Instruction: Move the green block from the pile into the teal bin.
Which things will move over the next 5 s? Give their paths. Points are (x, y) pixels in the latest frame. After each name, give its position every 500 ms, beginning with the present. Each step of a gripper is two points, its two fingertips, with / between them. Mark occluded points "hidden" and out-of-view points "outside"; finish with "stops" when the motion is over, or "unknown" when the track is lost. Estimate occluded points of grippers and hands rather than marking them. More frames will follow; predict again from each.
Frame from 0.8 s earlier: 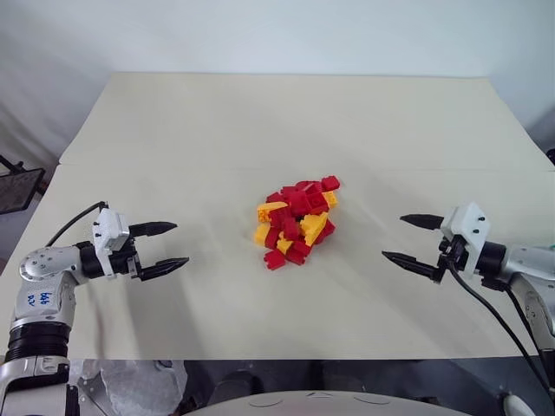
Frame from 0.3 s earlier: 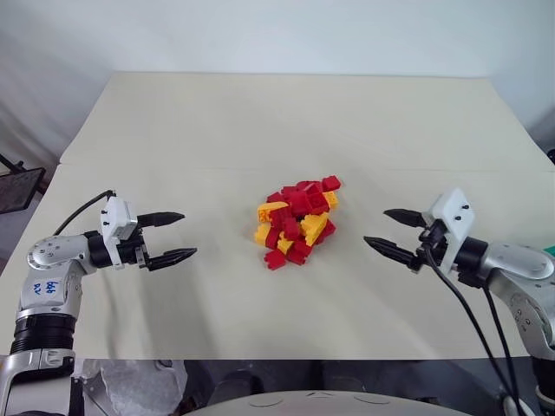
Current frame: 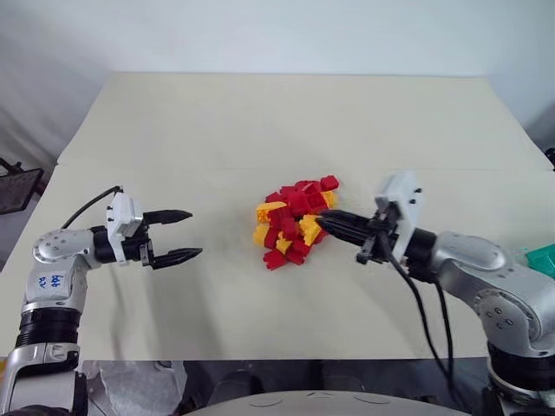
green block: hidden hidden (298, 214) (298, 214) (298, 214) (298, 214) (301, 215) (294, 221) (297, 212) (401, 197) hidden
pile of red and yellow blocks: (296, 220) (294, 220) (294, 219) (302, 218) (304, 218) (304, 218) (305, 218) (307, 221) (308, 222) (314, 221) (318, 221)
left gripper: (193, 214)/(203, 250) (203, 211)/(213, 247) (206, 207)/(216, 244) (207, 204)/(218, 240) (208, 200)/(219, 236) (210, 206)/(222, 242) (210, 209)/(223, 246) (210, 210)/(224, 245) (217, 206)/(231, 243) (282, 194)/(292, 235) (338, 186)/(346, 230)
right gripper: (319, 213)/(315, 219) (272, 225)/(270, 229) (310, 199)/(308, 202) (357, 194)/(344, 209) (377, 191)/(357, 220) (320, 190)/(305, 220) (305, 201)/(301, 226) (298, 212)/(289, 243) (303, 203)/(294, 226) (406, 191)/(393, 207) outside

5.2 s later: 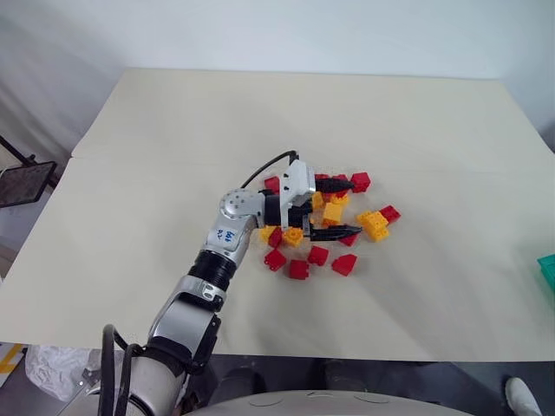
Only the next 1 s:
left gripper: (355, 185)/(363, 229) (374, 188)/(380, 234) (374, 188)/(381, 233)

